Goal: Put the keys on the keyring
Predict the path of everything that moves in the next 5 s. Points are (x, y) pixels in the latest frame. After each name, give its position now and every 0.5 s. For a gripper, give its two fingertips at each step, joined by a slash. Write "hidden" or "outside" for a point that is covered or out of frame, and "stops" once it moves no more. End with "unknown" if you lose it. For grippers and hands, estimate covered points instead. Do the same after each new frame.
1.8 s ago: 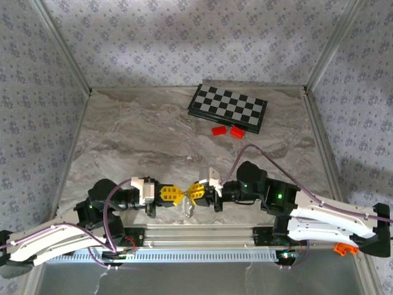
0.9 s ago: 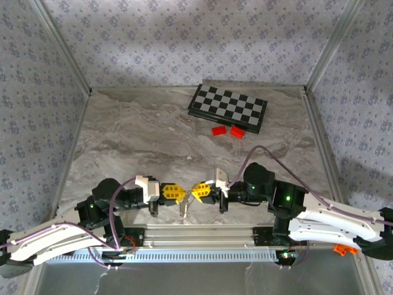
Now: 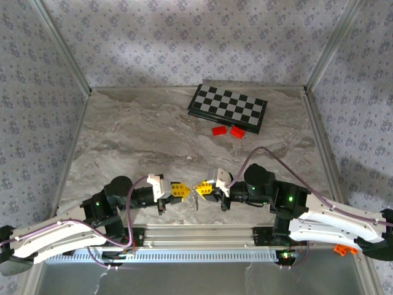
metal keyring plate with small rings: (195, 199) (199, 188) (200, 181) (201, 160) (196, 144) (185, 142) (183, 142) (185, 144) (187, 151) (189, 159) (190, 165)
key with yellow tag: (200, 192) (201, 181) (205, 167) (206, 150) (198, 134) hidden hidden hidden hidden hidden (202, 178)
robot's left gripper: (190, 190)/(190, 190) (188, 182)/(190, 188) (180, 171)/(189, 189) (172, 165)/(187, 186) (167, 164)/(185, 183) stops
robot's right gripper: (197, 190)/(197, 189) (199, 182)/(199, 182) (204, 168)/(204, 168) (206, 149)/(206, 149) (198, 135)/(199, 135) (189, 129)/(189, 128) (184, 129)/(185, 129) (187, 136)/(187, 136) (192, 147)/(192, 147) (198, 164)/(198, 164) (203, 177)/(203, 177)

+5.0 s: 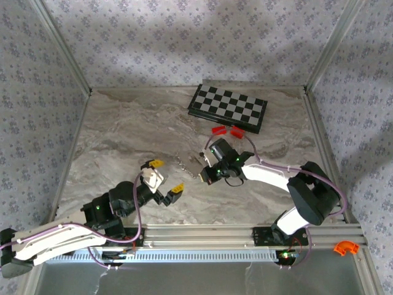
metal keyring plate with small rings: (190, 165) (193, 170) stops
key with yellow tag: (202, 178) (206, 187) (208, 193) (210, 195) stops
robot's left gripper: (164, 164)/(182, 183) (164, 164)/(182, 182) (164, 163)/(182, 182) (164, 163)/(182, 182) (164, 163)/(182, 181) (155, 159)/(176, 175) (124, 156)/(150, 162) (106, 160)/(132, 158) (104, 162)/(129, 161) (101, 165)/(125, 161) (99, 163)/(122, 159)
robot's right gripper: (203, 177)/(203, 177) (206, 186)/(206, 186) (209, 192)/(209, 192) (210, 195)/(211, 194) (211, 196)/(216, 194) (214, 189)/(224, 184) (226, 169)/(246, 163) (250, 155)/(272, 155) (266, 152)/(290, 155) (266, 157)/(289, 159) (266, 159)/(289, 161)

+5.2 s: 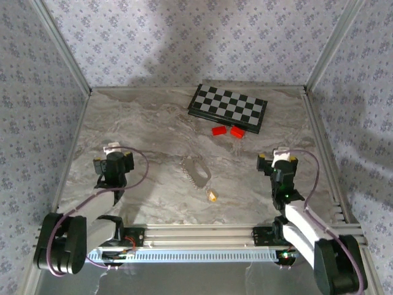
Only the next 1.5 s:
robot's left gripper: (101, 159)/(123, 154) (103, 151)/(125, 147) (106, 143)/(127, 139) (105, 145)/(126, 141)
robot's right gripper: (264, 155)/(287, 157) (261, 148)/(283, 149) (262, 146)/(284, 146) (268, 138)/(290, 141)

